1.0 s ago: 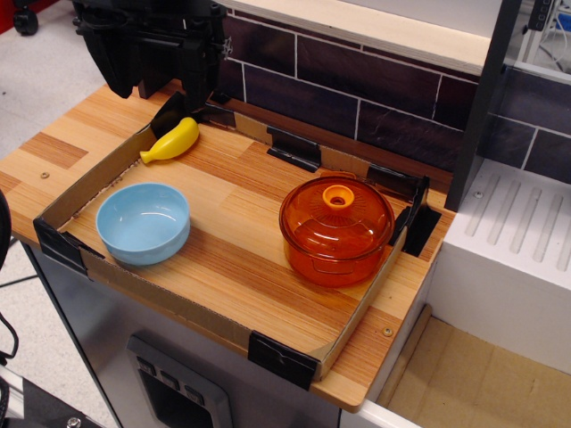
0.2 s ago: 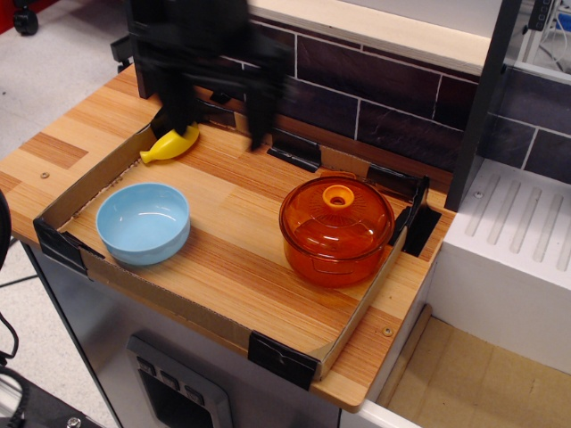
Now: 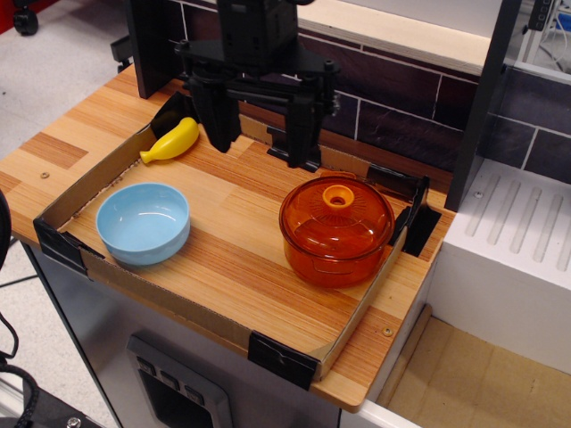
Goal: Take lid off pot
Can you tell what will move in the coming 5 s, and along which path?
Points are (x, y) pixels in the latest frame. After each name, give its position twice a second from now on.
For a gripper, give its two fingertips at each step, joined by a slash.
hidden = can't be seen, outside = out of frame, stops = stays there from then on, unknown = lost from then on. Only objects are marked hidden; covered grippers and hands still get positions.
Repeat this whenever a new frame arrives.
orange transparent lid: (336, 215) (336, 215) (336, 215) (336, 215) (336, 215) (345, 205) (354, 194) (320, 152) (266, 136) (255, 165) (252, 180)
black gripper: (222, 151)/(295, 167) (292, 197)/(370, 214) (312, 231)/(389, 250) (308, 218)/(383, 235) (310, 208)/(374, 221) (321, 196)/(373, 206) (332, 185)/(373, 192) (295, 140)/(337, 144) (243, 124)/(278, 126) (235, 155)/(268, 159) (234, 171)/(265, 177)

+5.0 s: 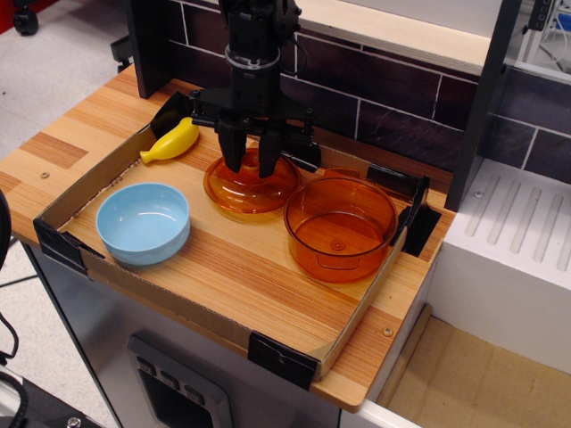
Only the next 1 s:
black gripper: (234, 171)/(265, 177) (223, 157)/(268, 163) (218, 144)/(280, 152)

